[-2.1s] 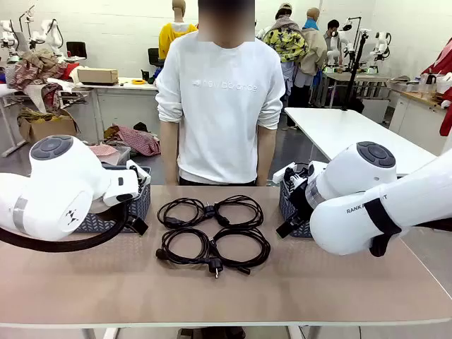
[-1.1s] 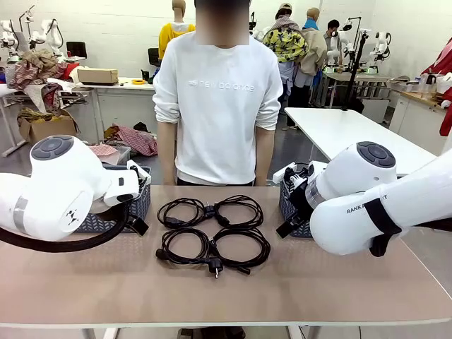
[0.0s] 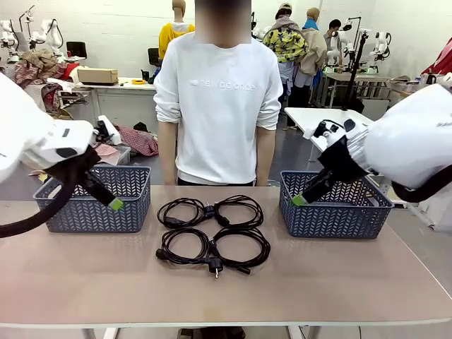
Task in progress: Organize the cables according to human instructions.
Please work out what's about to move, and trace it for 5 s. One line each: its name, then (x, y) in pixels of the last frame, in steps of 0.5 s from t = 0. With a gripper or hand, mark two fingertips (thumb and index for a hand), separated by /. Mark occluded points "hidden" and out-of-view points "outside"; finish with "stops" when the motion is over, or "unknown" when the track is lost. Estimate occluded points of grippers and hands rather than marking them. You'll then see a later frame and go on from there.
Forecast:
hand on the left: (175, 189)/(171, 196) (174, 189)/(170, 196) (171, 189)/(167, 196) (176, 189)/(171, 196) (176, 187)/(172, 194) (177, 179)/(172, 186) (157, 156)/(151, 164) (118, 165)/(109, 177) (121, 169)/(112, 182) stops
hand on the right: (256, 191)/(260, 198) (256, 190)/(259, 197) (253, 189)/(257, 196) (258, 189)/(262, 196) (257, 189)/(260, 196) (259, 189)/(263, 196) (263, 189)/(267, 196) (265, 190)/(269, 197) (265, 190)/(268, 197) (263, 190)/(266, 197) (258, 189)/(261, 196)
robot's left gripper: (117, 205)/(102, 187) (99, 199)/(90, 182) (92, 188)/(85, 172) (93, 188)/(84, 172) (93, 188)/(84, 172) (93, 188)/(84, 172) (93, 188)/(84, 172) (93, 188)/(84, 172) (93, 188)/(84, 172) (93, 189)/(84, 172) (120, 192)/(115, 171)
robot's right gripper: (310, 187)/(296, 201) (322, 185)/(313, 199) (332, 181)/(325, 193) stops

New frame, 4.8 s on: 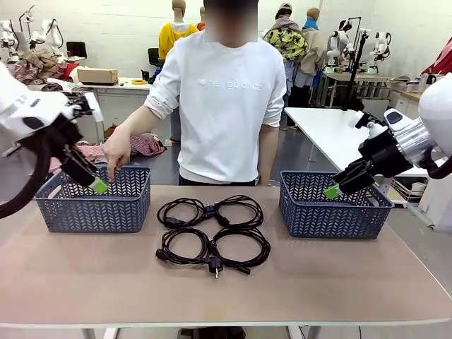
hand on the left: (119, 168)/(112, 181) (118, 169)/(111, 182) (118, 169)/(111, 182) (119, 170)/(112, 183) (119, 170)/(112, 184) (118, 170)/(111, 183) (117, 169)/(109, 182) (117, 169)/(109, 182) (120, 169)/(112, 182) (127, 165)/(117, 179) (131, 161)/(121, 175)
robot's left gripper: (103, 189)/(95, 171) (142, 202)/(143, 179) (158, 225)/(166, 202) (163, 233)/(170, 210) (164, 234)/(171, 210) (169, 242)/(176, 218) (176, 264)/(183, 240) (181, 271)/(188, 247) (182, 270)/(188, 247) (183, 269)/(187, 255) (184, 264)/(185, 261)

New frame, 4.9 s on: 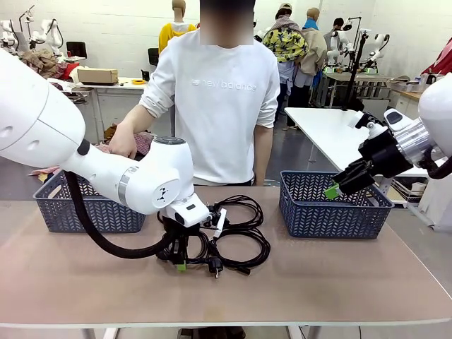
coiled black power cable: (188, 249) (186, 246) (184, 229) (175, 192) (139, 156) (113, 156) (106, 160) (107, 160) (104, 165) (100, 170) (98, 185)
hand on the left: (131, 162)/(120, 177) (134, 156)/(123, 169) (148, 161)/(138, 173) (171, 181)/(165, 190) (176, 188)/(171, 195) stops
robot's left gripper: (183, 266)/(185, 258) (182, 263)/(183, 261) (181, 245)/(182, 241) (173, 205)/(174, 201) (131, 166)/(132, 163) (104, 168)/(105, 165) (102, 172)/(102, 169) (103, 172)/(103, 169) (99, 176)/(100, 172) (95, 181)/(95, 178) (94, 186)/(94, 180)

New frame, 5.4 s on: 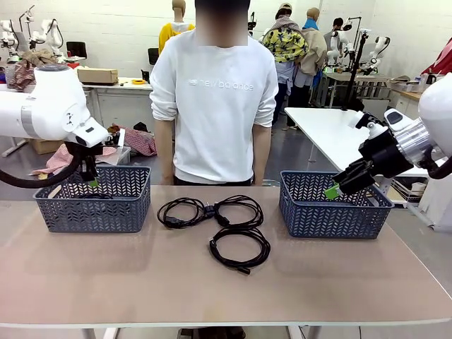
hand on the left: (173, 188)/(169, 195) (172, 188)/(168, 195) (172, 188)/(167, 195) (172, 188)/(168, 195) (173, 188)/(169, 195) (173, 188)/(169, 195) (174, 188)/(169, 195) (175, 188)/(171, 195) (175, 181)/(170, 188) (125, 156)/(116, 167) (105, 161)/(96, 174)
hand on the right: (253, 189)/(256, 196) (252, 189)/(256, 196) (252, 189)/(256, 196) (253, 189)/(256, 196) (253, 189)/(256, 196) (253, 189)/(257, 196) (254, 189)/(257, 196) (255, 189)/(258, 196) (257, 190)/(260, 197) (262, 191)/(265, 198) (264, 193)/(267, 200)
robot's left gripper: (93, 186)/(95, 173) (89, 185)/(91, 167) (89, 185)/(91, 167) (90, 185)/(92, 168) (105, 184)/(105, 167) (122, 202)/(122, 182) (132, 219)/(134, 199) (131, 224)/(134, 204) stops

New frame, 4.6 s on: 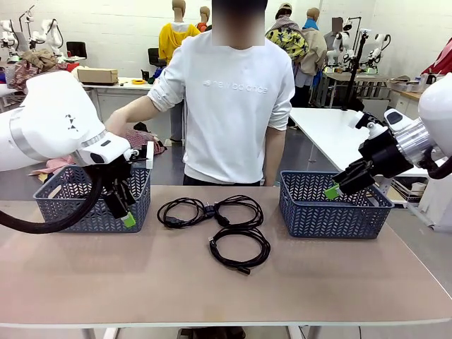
hand on the left: (113, 150)/(102, 162) (103, 164)/(94, 177) (105, 164)/(97, 178) (107, 163)/(99, 178) (109, 163)/(100, 179) (110, 163)/(102, 178) (112, 163)/(104, 178) (113, 163)/(106, 177) (114, 163)/(108, 177) (116, 164)/(111, 177) (118, 164)/(112, 177)
robot's left gripper: (132, 223)/(134, 203) (132, 223)/(134, 203) (132, 223)/(134, 203) (155, 211)/(157, 192) (181, 211)/(182, 193) (187, 213)/(187, 196) (188, 213)/(188, 196) (189, 221)/(188, 204) (191, 226)/(190, 209) (192, 229)/(191, 213) (194, 229)/(193, 217)

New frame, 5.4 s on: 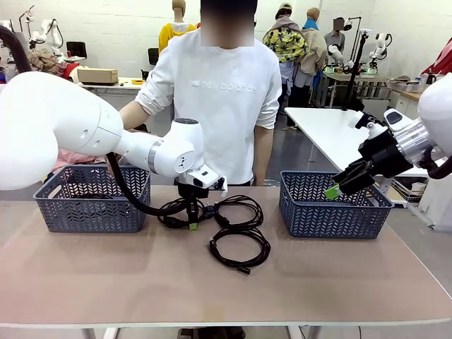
coiled black power cable: (184, 213) (192, 211) (188, 196) (183, 162) (143, 153) (111, 162) (106, 173) (106, 177) (108, 203) stops
hand on the left: (118, 164)/(112, 177) (119, 165)/(113, 178) (131, 147)/(124, 159) (168, 175)/(162, 184) (176, 187)/(172, 194) (177, 187)/(172, 194) (176, 187)/(172, 194) (175, 187)/(171, 194) stops
robot's left gripper: (194, 226)/(193, 221) (194, 224)/(193, 221) (190, 208)/(190, 206) (184, 177)/(184, 174) (141, 166)/(141, 163) (106, 178)/(106, 175) (103, 187)/(103, 184) (103, 186)/(103, 182) (105, 188)/(103, 175) (106, 189)/(103, 172) (111, 191)/(106, 174)

